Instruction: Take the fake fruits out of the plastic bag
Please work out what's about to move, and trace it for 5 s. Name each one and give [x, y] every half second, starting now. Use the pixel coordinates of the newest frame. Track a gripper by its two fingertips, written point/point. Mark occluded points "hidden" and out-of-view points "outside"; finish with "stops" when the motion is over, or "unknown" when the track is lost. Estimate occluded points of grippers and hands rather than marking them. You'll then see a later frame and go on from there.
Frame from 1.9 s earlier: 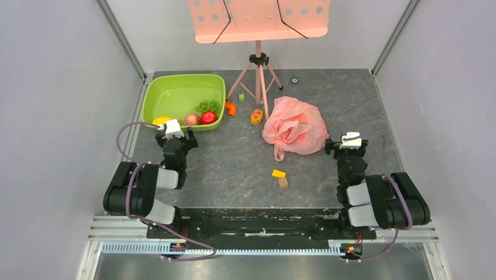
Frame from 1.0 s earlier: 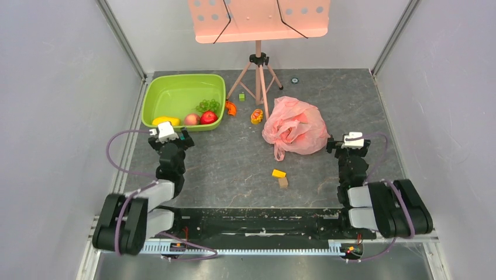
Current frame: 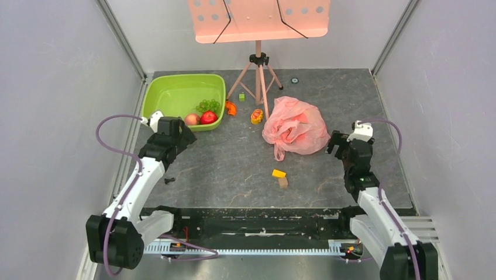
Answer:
pink plastic bag: [295, 127] [295, 127] [295, 127] [295, 127] [295, 127] [278, 127] [260, 155] [259, 160] [259, 162] stops
robot's left gripper: [173, 150]/[190, 136] [173, 145]/[194, 137] [174, 150]/[196, 143] [176, 150]/[197, 144] [177, 150]/[198, 144] [180, 148]/[200, 143] [195, 138]/[213, 143] [212, 150]/[225, 172] [224, 151]/[235, 175] [236, 158]/[241, 183] [234, 156]/[238, 177]
robot's right gripper: [330, 140]/[353, 144] [293, 154]/[314, 146] [283, 160]/[301, 146] [279, 153]/[295, 139] [287, 144]/[291, 140] [279, 134]/[280, 134] [264, 152]/[264, 152] [265, 157]/[265, 157] [263, 163]/[263, 163] [263, 166]/[263, 166] [263, 169]/[263, 168]

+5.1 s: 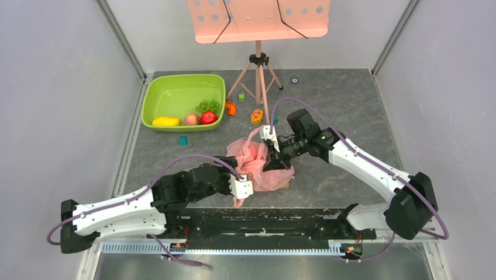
robot's left gripper: [235, 157]/[238, 176] [239, 167]/[239, 167] [242, 168]/[242, 168] [243, 169]/[243, 169] [240, 166]/[240, 166] [231, 158]/[231, 158] [218, 158]/[218, 158] [220, 162]/[220, 162] [227, 165]/[227, 165] stops
robot's right gripper: [262, 169]/[262, 169] [265, 171]/[264, 165] [270, 172]/[274, 145] [256, 179]/[259, 154] [260, 163]/[262, 159] [269, 151]/[270, 150] [283, 139]/[283, 139] [271, 153]/[285, 135] [259, 143]/[265, 117] [250, 138]/[245, 116] [252, 143]/[248, 130]

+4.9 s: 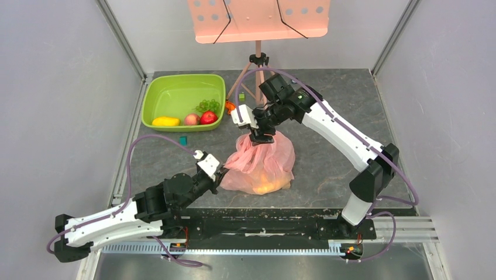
pink plastic bag: [258, 163] [258, 163] [256, 156] [255, 156] [254, 158] [253, 159] [262, 123] [259, 134] stops
yellow fake fruit: hidden hidden hidden [247, 159] hidden [247, 160] hidden [256, 137] stops
robot's left gripper: [230, 166]/[230, 166] [229, 166]/[229, 166] [223, 161]/[223, 161] [218, 148]/[237, 162] [229, 134]/[251, 146] [237, 140]/[242, 143] [237, 91]/[237, 91] [241, 125]/[241, 125] [238, 127]/[239, 127] [239, 128]/[240, 128] [236, 127]/[244, 132]
robot's right gripper: [253, 144]/[248, 129] [249, 134]/[249, 134] [265, 117]/[265, 117] [271, 128]/[272, 128] [275, 136]/[275, 136] [277, 135]/[277, 135] [285, 81]/[285, 81] [289, 127]/[301, 122] [278, 148]/[292, 127] [271, 147]/[276, 120] [256, 138]/[256, 138]

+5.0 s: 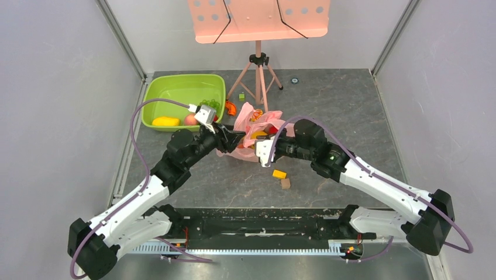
pink plastic bag: [259, 136] [256, 139] [256, 140] [260, 139] [267, 146] [262, 146] [261, 148] stops
yellow fake fruit: [257, 138] [258, 141] [259, 142] [257, 139] [262, 147] [260, 148] [261, 149] hidden hidden hidden [261, 152]
red fake fruit: [274, 131] [274, 139] [274, 140] [279, 137] [281, 141] [281, 143] [281, 145] hidden hidden [281, 143] [281, 143]
orange-red fake fruit: [243, 145] [242, 148] [242, 148] hidden hidden [250, 159] stops
robot's left gripper: [235, 126]/[245, 132] [237, 112]/[252, 120] [246, 120]/[246, 120] [236, 113]/[236, 113] [226, 130]/[226, 130] [231, 132]/[231, 132] stops
robot's right gripper: [256, 138]/[256, 137] [258, 147]/[258, 147] [260, 140]/[260, 139] [293, 108]/[293, 108] [314, 134]/[315, 134] [306, 118]/[326, 115] [269, 77]/[289, 68] [222, 118]/[229, 115] [248, 132]/[248, 131] [251, 144]/[252, 143] [283, 147]/[283, 147]

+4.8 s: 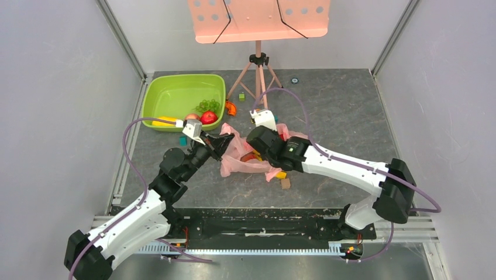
robot's left gripper: [233, 133]/[233, 133] [227, 135]/[227, 135] [217, 130]/[227, 133] [219, 115]/[219, 115] [264, 147]/[264, 147] [269, 156]/[269, 156] [266, 148]/[266, 148] [250, 153]/[250, 153] [252, 151]/[252, 151] [256, 153]/[256, 153] [254, 158]/[254, 158]
robot's right gripper: [267, 145]/[268, 145] [299, 153]/[300, 152] [279, 151]/[280, 150] [272, 146]/[273, 146] [272, 145]/[272, 145] [275, 146]/[275, 146] [276, 148]/[276, 148] [290, 167]/[291, 167] [277, 162]/[277, 162] [261, 151]/[261, 151] [268, 158]/[268, 158]

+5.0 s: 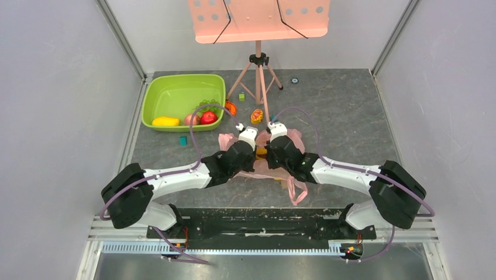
pink plastic bag: [263, 157] [268, 162] [269, 164] [267, 168] [265, 169] [263, 169] [263, 167] [262, 164] [262, 164] [261, 165] [257, 168]
yellow fake fruit: [263, 153] [267, 159] [270, 162] [270, 163] hidden hidden hidden hidden hidden hidden [257, 170]
robot's left gripper: [255, 158]/[255, 158] [252, 156]/[252, 156] [255, 157]/[255, 157] [257, 178]/[257, 178] [250, 186]/[250, 186] [249, 185]/[249, 185] [248, 185]/[248, 185] [247, 186]/[247, 186] [246, 185]/[246, 185] [246, 185]/[246, 185] [244, 181]/[244, 181]
robot's right gripper: [267, 156]/[267, 156] [279, 178]/[279, 178] [276, 176]/[282, 174] [271, 178]/[272, 178] [271, 179]/[276, 176] [261, 162]/[268, 155] [265, 167]/[271, 158] [266, 166]/[272, 154] [268, 166]/[272, 157] [265, 163]/[268, 155] [262, 177]/[264, 169]

